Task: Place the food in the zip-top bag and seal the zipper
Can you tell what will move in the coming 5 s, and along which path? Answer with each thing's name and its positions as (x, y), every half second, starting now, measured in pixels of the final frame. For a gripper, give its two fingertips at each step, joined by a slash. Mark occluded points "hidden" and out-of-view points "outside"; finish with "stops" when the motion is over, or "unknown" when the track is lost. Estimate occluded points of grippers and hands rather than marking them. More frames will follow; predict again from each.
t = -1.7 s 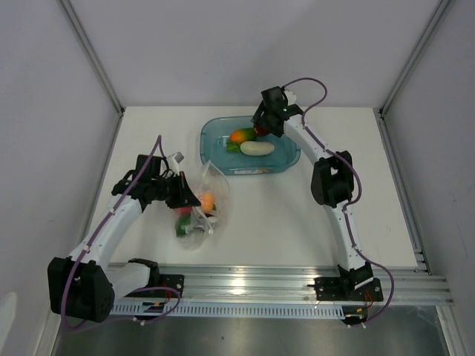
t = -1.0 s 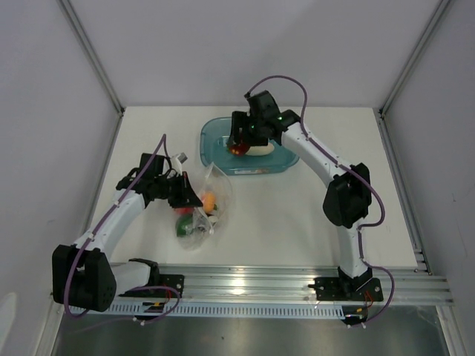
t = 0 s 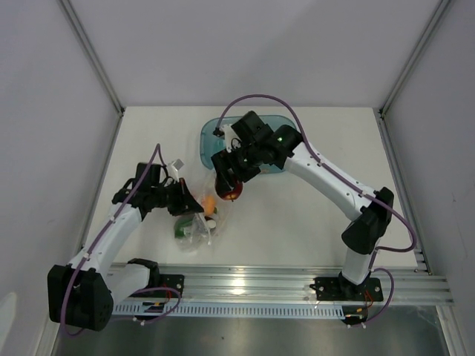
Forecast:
clear zip-top bag: (202, 211) (200, 214) (202, 215) (203, 214) (202, 210) (203, 209) (203, 209) (205, 210) (205, 211) (186, 205) (187, 207)
dark red apple: (229, 188) (220, 194) (217, 200) (216, 205) (212, 209) (213, 210) (214, 210) (216, 210) (215, 211) (196, 202) (199, 204)
green pepper: (183, 228) (183, 228) (189, 229) (193, 230) (188, 231) (188, 231) (188, 231) (187, 231) (185, 231) (171, 227) (171, 226)
robot's left gripper: (203, 210)/(203, 210) (203, 208)/(203, 208) (202, 203)/(202, 203) (196, 200)/(196, 200) (197, 206)/(197, 206) (200, 206)/(200, 206) (200, 206)/(200, 206) (201, 209)/(201, 209) (200, 211)/(200, 211) (176, 201)/(176, 201) (185, 204)/(185, 204)
robot's right gripper: (220, 192)/(236, 182) (212, 200)/(227, 188) (207, 206)/(223, 194) (214, 200)/(234, 183) (223, 149)/(249, 140) (248, 122)/(271, 130) (245, 131)/(265, 142) (255, 129)/(269, 146) (255, 142)/(268, 159) (256, 142)/(268, 158) (256, 146)/(264, 155)

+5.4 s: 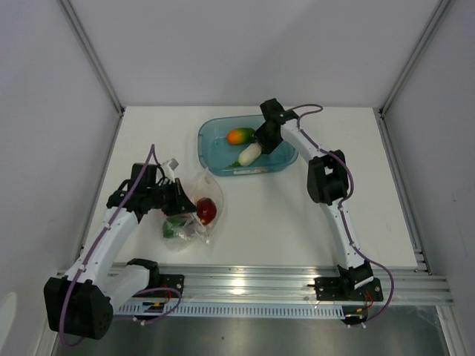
clear zip-top bag: (193, 212) (198, 214) (204, 213) (213, 204) (220, 192) (219, 193) (217, 196) (213, 198) (210, 203) (207, 203) (205, 203)
dark red apple: (206, 211) (211, 214) (216, 215) (223, 204) (231, 190) (233, 189) (234, 190) (229, 197) (224, 205) (220, 205) (218, 205)
white radish with green leaves: (248, 155) (247, 152) (244, 161) (235, 171) (226, 174) (223, 177) (221, 181) (217, 186) (213, 191) (208, 192) (204, 193)
green pepper: (173, 227) (175, 226) (179, 226) (196, 223) (210, 214) (207, 214) (206, 216) (199, 218) (194, 223) (191, 224) (188, 224)
robot's left gripper: (196, 209)/(196, 209) (205, 210)/(205, 210) (209, 211)/(209, 211) (211, 198)/(211, 198) (212, 181)/(212, 181) (213, 181)/(213, 181) (213, 180)/(213, 180) (211, 188)/(211, 188) (205, 195)/(205, 195) (198, 196)/(198, 196) (195, 196)/(195, 196)
robot's right gripper: (254, 144)/(262, 152) (255, 131)/(266, 137) (230, 149)/(243, 150) (227, 149)/(240, 148) (218, 147)/(231, 145) (210, 163)/(226, 160) (209, 166)/(233, 161) (233, 118)/(257, 121) (236, 116)/(256, 128) (231, 128)/(247, 142) (230, 133)/(245, 148)

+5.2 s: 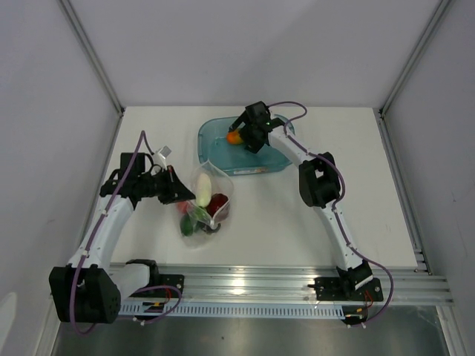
clear zip-top bag: (204, 203) (201, 203) (201, 203) (201, 203) (201, 203) (201, 203) (200, 206) (199, 207) (198, 207) (206, 198) (217, 190)
dark red apple: (217, 205) (215, 205) (214, 204) (214, 204) (215, 204) (215, 204) (214, 205) (212, 206) (212, 207) (218, 200) (226, 193)
white radish with green leaves: (203, 194) (198, 194) (197, 194) (198, 194) (199, 194) (199, 194) (198, 198) (196, 202) (195, 204) (200, 199) (207, 197)
orange-green mango: (240, 136) (240, 136) (238, 138) (238, 138) (234, 138) (215, 158) (208, 179) (204, 187) (204, 187) (207, 180) (209, 175)
green pepper: (188, 225) (186, 225) (186, 225) (186, 225) (186, 225) (186, 225) (184, 226) (183, 227) (182, 228) (194, 218) (209, 211)
robot's left gripper: (194, 196)/(194, 196) (190, 196)/(190, 196) (189, 196)/(189, 196) (190, 195)/(190, 195) (191, 195)/(191, 195) (192, 195)/(192, 195) (191, 194)/(191, 194) (192, 198)/(192, 198) (191, 198)/(191, 198) (193, 197)/(193, 197) (207, 202)/(207, 202)
robot's right gripper: (231, 132)/(246, 148) (232, 131)/(247, 146) (234, 133)/(244, 142) (235, 135)/(246, 143) (231, 130)/(245, 133) (210, 162)/(224, 156) (203, 184)/(216, 176) (212, 181)/(234, 171) (220, 185)/(229, 183) (225, 189)/(225, 189) (238, 184)/(238, 184)

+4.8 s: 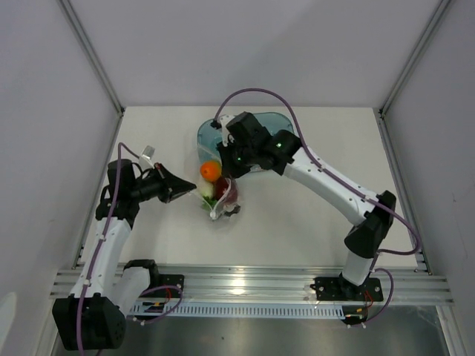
clear zip-top bag: (217, 187) (215, 196) (213, 199) (211, 199) (213, 201) (214, 202) (214, 202) (210, 197) (212, 194) stops
dark red apple: (226, 191) (226, 197) (225, 201) (224, 202) (224, 202) (224, 202) (225, 202) (223, 196) (225, 195) (228, 194) (229, 194)
white radish with green leaves: (206, 192) (208, 207) (211, 214) (213, 217) (217, 218) (218, 217) (218, 217) (209, 212) (210, 210) (214, 211) (216, 214)
orange-green mango: (212, 171) (206, 183) (200, 192) (198, 194) (201, 195) (202, 195) (203, 195) (198, 194) (198, 191) (199, 193) (201, 196)
green pepper: (209, 204) (207, 223) (209, 230) (214, 226) (213, 227) (212, 228) (212, 228) (211, 224) (214, 222) (217, 221) (220, 222)
robot's left gripper: (196, 186)/(196, 186) (198, 196)/(198, 196) (201, 217)/(201, 217) (204, 210)/(204, 210) (207, 209)/(207, 209) (208, 207)/(208, 207) (208, 207)/(208, 207) (193, 190)/(200, 189) (187, 177)/(194, 176) (185, 180)/(185, 180) (191, 190)/(191, 190)
robot's right gripper: (224, 174)/(224, 174) (234, 177)/(234, 177) (232, 181)/(232, 181) (213, 179)/(213, 179) (200, 179)/(218, 171) (216, 181)/(243, 174) (228, 197)/(233, 195) (229, 186)/(229, 186) (228, 185)/(228, 185) (234, 178)/(234, 178) (227, 183)/(244, 171)

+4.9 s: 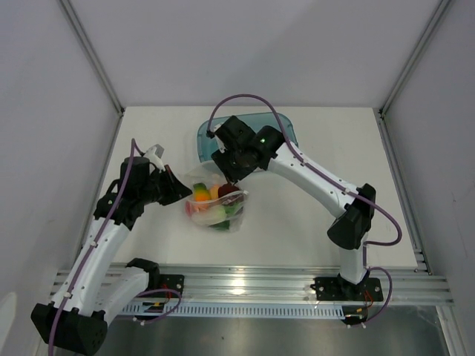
clear zip-top bag: (214, 196) (214, 196) (214, 196) (214, 196) (216, 196) (228, 199) (238, 208) (238, 218) (240, 220) (239, 219) (231, 215)
dark red apple: (229, 194) (229, 194) (229, 194) (229, 194) (231, 195) (241, 200) (248, 208) (248, 215) (251, 217) (250, 210) (243, 205)
white radish with green leaves: (216, 214) (215, 214) (215, 214) (215, 214) (215, 213) (225, 212) (234, 220) (234, 229) (233, 225) (233, 223) (226, 222)
orange-green mango: (201, 197) (201, 196) (201, 196) (201, 196) (202, 196) (214, 196) (221, 208) (219, 220) (222, 214) (220, 211) (211, 211)
green pepper: (220, 222) (220, 222) (220, 222) (220, 222) (221, 223) (232, 228) (243, 236) (244, 245) (239, 245) (240, 240) (236, 235)
robot's left gripper: (191, 191)/(191, 191) (192, 189)/(192, 189) (193, 189)/(193, 189) (194, 189)/(194, 189) (193, 188)/(194, 187) (199, 155)/(214, 168) (225, 162)/(230, 192) (242, 174)/(242, 204) (246, 189)/(245, 205) (240, 197)/(240, 197) (234, 194)/(234, 194)
robot's right gripper: (230, 181)/(239, 174) (240, 194)/(261, 178) (241, 196)/(254, 185) (241, 195)/(249, 188) (246, 194)/(247, 193) (241, 186)/(241, 186) (243, 200)/(243, 199) (244, 202)/(244, 202) (248, 204)/(248, 204) (249, 204)/(252, 202) (252, 199)/(264, 194)

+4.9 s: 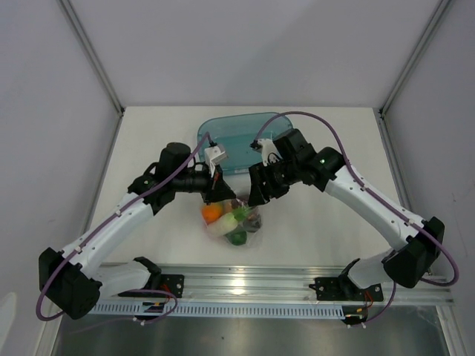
clear zip-top bag: (232, 216) (229, 214) (228, 215) (226, 216) (225, 217) stops
robot's left gripper: (236, 195)/(236, 195) (233, 193)/(233, 193) (233, 194)/(233, 194) (236, 176)/(242, 185) (245, 181)/(249, 188) (246, 183)/(249, 189) (245, 184)/(248, 189) (247, 186)/(248, 188) (247, 189)/(247, 189) (245, 191)/(245, 191) (243, 196)/(243, 196)
robot's right gripper: (250, 203)/(261, 197) (251, 193)/(260, 189) (247, 186)/(247, 186) (245, 192)/(245, 192) (246, 194)/(246, 194) (246, 194)/(246, 194) (246, 194)/(246, 194) (246, 194)/(246, 194) (246, 194)/(246, 194) (246, 193)/(246, 193) (251, 187)/(251, 187)

